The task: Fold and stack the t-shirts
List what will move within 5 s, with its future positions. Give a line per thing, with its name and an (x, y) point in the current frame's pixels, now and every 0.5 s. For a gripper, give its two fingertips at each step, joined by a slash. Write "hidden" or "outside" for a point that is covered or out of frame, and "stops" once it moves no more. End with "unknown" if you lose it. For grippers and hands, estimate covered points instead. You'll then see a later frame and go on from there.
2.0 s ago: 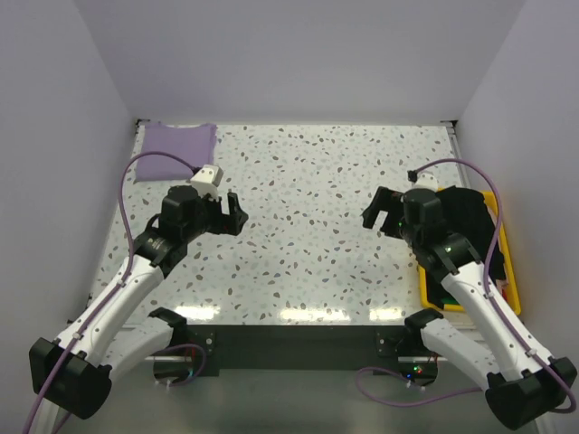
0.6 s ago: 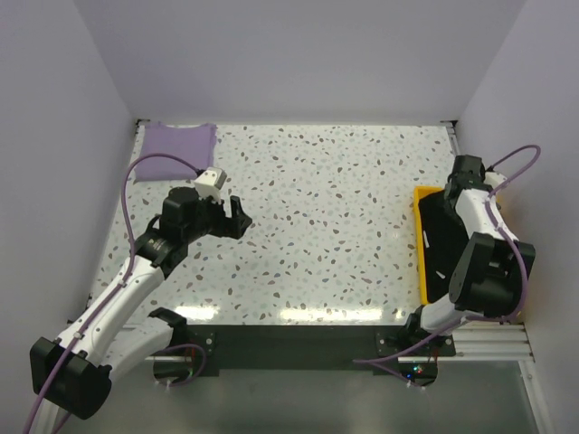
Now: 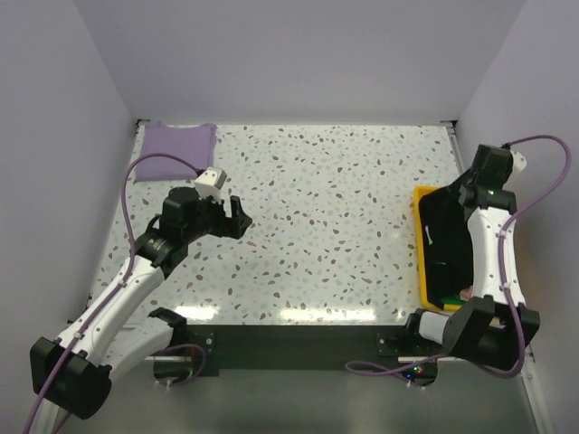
black t-shirt: (458, 239) (394, 197) (289, 197) (330, 194) (331, 197) (331, 197) (331, 196) (311, 192) (301, 205) (300, 210) (300, 213)
robot's left gripper: (226, 213)/(251, 218) (226, 213)/(251, 218) (225, 213)/(250, 218) (227, 215)/(251, 219) (242, 226)/(264, 223) (262, 200)/(283, 196) (279, 185)/(280, 185) (247, 161)/(247, 161) (222, 152)/(222, 152) (211, 161)/(224, 157) (184, 202)/(202, 191)
robot's right gripper: (459, 190)/(459, 190) (367, 150)/(367, 150) (321, 152)/(321, 152) (346, 157)/(361, 161) (336, 223)/(352, 226) (330, 224)/(348, 227) (342, 226)/(342, 226) (363, 210)/(363, 210) (389, 209)/(389, 209) (377, 200)/(390, 203) (377, 222)/(401, 227)

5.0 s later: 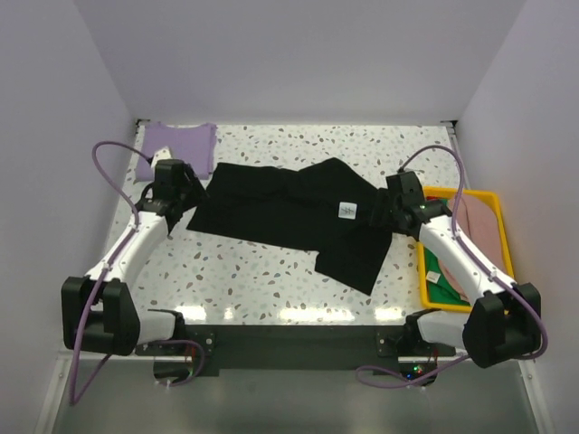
black t-shirt: (300, 213) (300, 213) (299, 214) (296, 215) (295, 211) (295, 205) (295, 198) (287, 197) (282, 166) (295, 78) (299, 147)
robot's left gripper: (184, 202)/(202, 191) (183, 227)/(198, 216) (189, 225)/(194, 221) (186, 217)/(186, 217) (185, 216)/(185, 216) (179, 201)/(179, 201) (147, 144)/(147, 144) (111, 89)/(111, 89) (156, 51)/(156, 51) (153, 10)/(153, 10) (181, 134)/(181, 134)
robot's right gripper: (377, 222)/(401, 227) (371, 231)/(394, 237) (368, 236)/(390, 243) (368, 240)/(389, 247) (370, 235)/(378, 239) (380, 224)/(380, 224) (416, 169)/(416, 169) (451, 125)/(451, 125) (391, 63)/(391, 63) (399, 12)/(399, 12) (380, 160)/(380, 160)

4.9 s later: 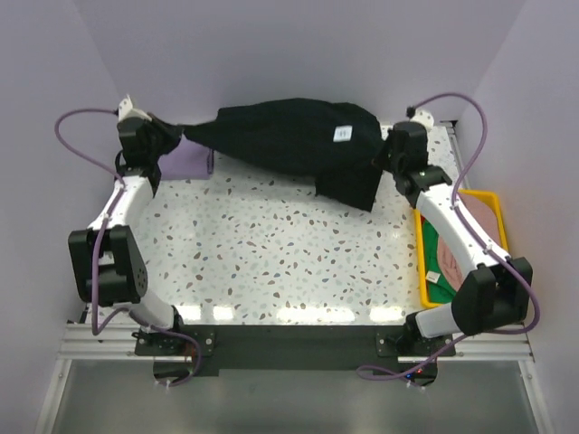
black t-shirt: (299, 143) (299, 182) (299, 204) (300, 198) (300, 192) stops
robot's left gripper: (180, 127)/(180, 127) (180, 211)/(180, 211) (174, 232)/(174, 232) (187, 208)/(187, 208) (193, 189)/(193, 189) (196, 185)/(196, 185) (200, 180)/(201, 179) (187, 183)/(197, 173) (189, 223)/(198, 214) (194, 223)/(203, 214) (194, 219)/(202, 211)
robot's right gripper: (380, 151)/(380, 151) (381, 244)/(381, 244) (385, 257)/(385, 257) (379, 230)/(379, 230) (377, 213)/(377, 213) (384, 208)/(384, 208) (384, 209)/(384, 209) (377, 201)/(391, 209) (368, 223)/(383, 230) (364, 243)/(380, 250) (364, 253)/(365, 253)

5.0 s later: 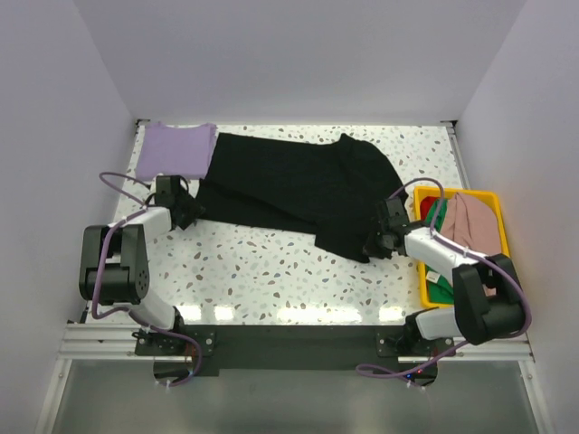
robot's left gripper: (194, 219)/(203, 211) (196, 218)/(204, 210) (196, 218)/(204, 209) (197, 218)/(204, 209) (196, 218)/(204, 210) (196, 218)/(205, 209) (196, 219)/(205, 209) (196, 219)/(205, 209) (196, 219)/(205, 210) (195, 217)/(205, 207) (205, 223)/(205, 223)
robot's right gripper: (364, 253)/(364, 253) (351, 197)/(351, 197) (352, 180)/(352, 180) (364, 175)/(364, 175) (368, 174)/(368, 175) (372, 170)/(381, 176) (377, 194)/(387, 198) (384, 204)/(387, 204) (396, 209)/(396, 209) (382, 201)/(396, 207) (367, 221)/(382, 225)

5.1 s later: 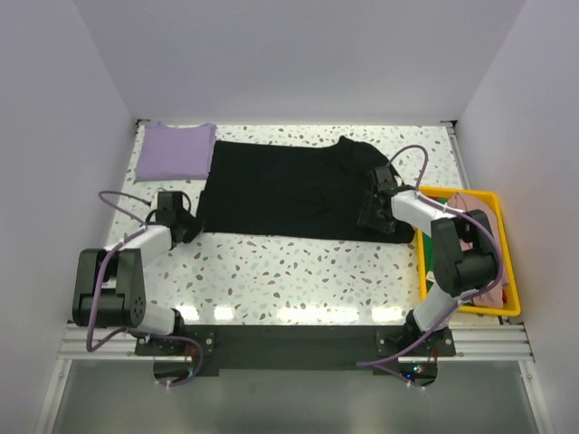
black t-shirt: (301, 191) (294, 204) (289, 220) (289, 220) (291, 223) (296, 234) (297, 241) (297, 241) (296, 229) (295, 214) (295, 206)
robot's left gripper: (201, 229)/(201, 229) (184, 251)/(184, 251) (178, 259)/(183, 252) (186, 225)/(196, 214) (209, 244)/(218, 236) (214, 256)/(221, 248) (208, 255)/(219, 244) (207, 228)/(219, 217) (212, 198)/(224, 189) (212, 168)/(223, 159) (194, 170)/(207, 159)
robot's right gripper: (365, 227)/(380, 231) (355, 240)/(370, 244) (362, 259)/(378, 266) (346, 245)/(362, 249) (345, 254)/(361, 258) (352, 270)/(367, 276) (352, 253)/(369, 257) (357, 240)/(374, 245) (345, 214)/(361, 219) (341, 190)/(357, 196) (367, 189)/(388, 195)

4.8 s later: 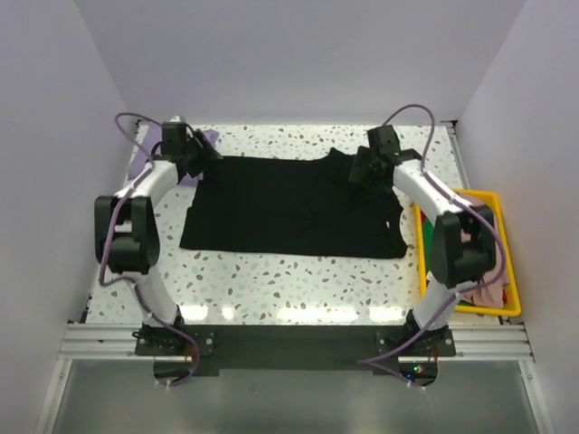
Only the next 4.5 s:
robot's left gripper: (208, 167)/(220, 156) (181, 224)/(194, 214) (182, 221)/(193, 212) (184, 207)/(191, 201) (187, 209)/(191, 205) (189, 206)/(189, 206) stops
robot's right gripper: (355, 182)/(375, 189) (379, 227)/(398, 233) (379, 225)/(396, 232) (379, 220)/(396, 226) (378, 219)/(395, 225) (376, 211)/(393, 217) (370, 198)/(386, 203) (375, 207)/(384, 210) (375, 210)/(385, 213) (378, 213)/(382, 214)

